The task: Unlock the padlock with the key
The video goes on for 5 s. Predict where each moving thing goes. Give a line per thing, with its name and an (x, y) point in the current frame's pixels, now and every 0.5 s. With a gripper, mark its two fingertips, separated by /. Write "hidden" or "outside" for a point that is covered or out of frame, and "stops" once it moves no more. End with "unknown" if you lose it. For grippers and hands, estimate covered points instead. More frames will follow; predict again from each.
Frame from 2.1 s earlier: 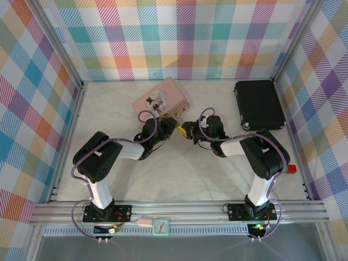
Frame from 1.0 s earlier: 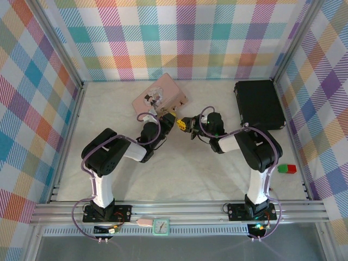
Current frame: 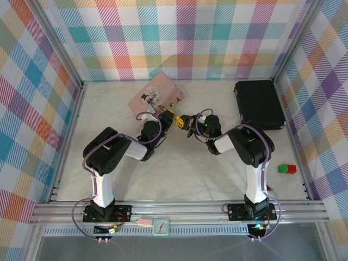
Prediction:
pink tin box: (157, 97) (156, 100) (157, 101) (158, 99) (160, 98) (161, 102) (164, 110) (165, 114) stops
brass padlock: (167, 110) (169, 114) (170, 116) (170, 114) (170, 111) (172, 116) (172, 129) (172, 137) (172, 140) (171, 140) hidden
small silver key: (175, 117) (176, 120) (176, 121) (177, 119) (177, 117) (179, 124) (177, 137) (175, 144) (173, 146) (173, 146) hidden
robot's left gripper: (172, 112)/(173, 111) (172, 117)/(173, 116) (173, 117)/(174, 116) (176, 110)/(176, 110) (175, 110)/(175, 110) (175, 116)/(176, 115) (175, 131)/(176, 130) (170, 138)/(176, 135) (164, 135)/(172, 130) (142, 130)/(150, 122) (134, 133)/(141, 125)
robot's right gripper: (177, 117)/(177, 117) (177, 119)/(176, 121) (178, 120)/(178, 121) (180, 114)/(180, 115) (179, 116)/(179, 116) (182, 115)/(180, 121) (187, 117)/(189, 124) (193, 128)/(199, 133) (190, 131)/(196, 134) (168, 143)/(176, 141) (165, 147)/(173, 142)

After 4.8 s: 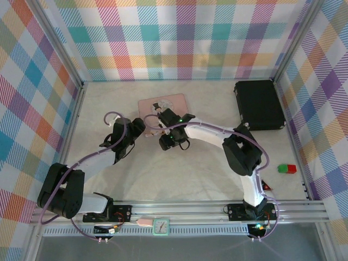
brass padlock: hidden hidden hidden hidden hidden hidden hidden (162, 147) (164, 160) (166, 167) (166, 167)
small silver key: hidden hidden hidden hidden hidden hidden hidden (169, 154) (171, 168) (173, 175) (173, 174)
robot's left gripper: (134, 130)/(141, 122) (134, 133)/(142, 125) (135, 133)/(142, 125) (128, 129)/(136, 121) (138, 113)/(144, 107) (143, 112)/(148, 107) (141, 115)/(147, 109) (127, 121)/(136, 114) (120, 126)/(130, 117) (119, 130)/(130, 121) (114, 131)/(126, 122)
robot's right gripper: (165, 146)/(174, 142) (169, 147)/(176, 141) (171, 142)/(174, 140) (171, 141)/(172, 140) (169, 140)/(169, 139) (165, 136)/(166, 135) (163, 136)/(163, 136) (164, 142)/(164, 142) (170, 170)/(170, 169) (170, 172)/(172, 170) (167, 157)/(179, 146)

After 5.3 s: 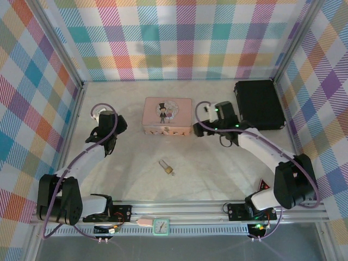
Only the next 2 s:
robot's left gripper: (105, 128)/(118, 120) (102, 130)/(116, 125) (109, 132)/(124, 130) stops
robot's right gripper: (195, 128)/(212, 122) (227, 128)/(245, 127) (231, 127)/(249, 128) stops

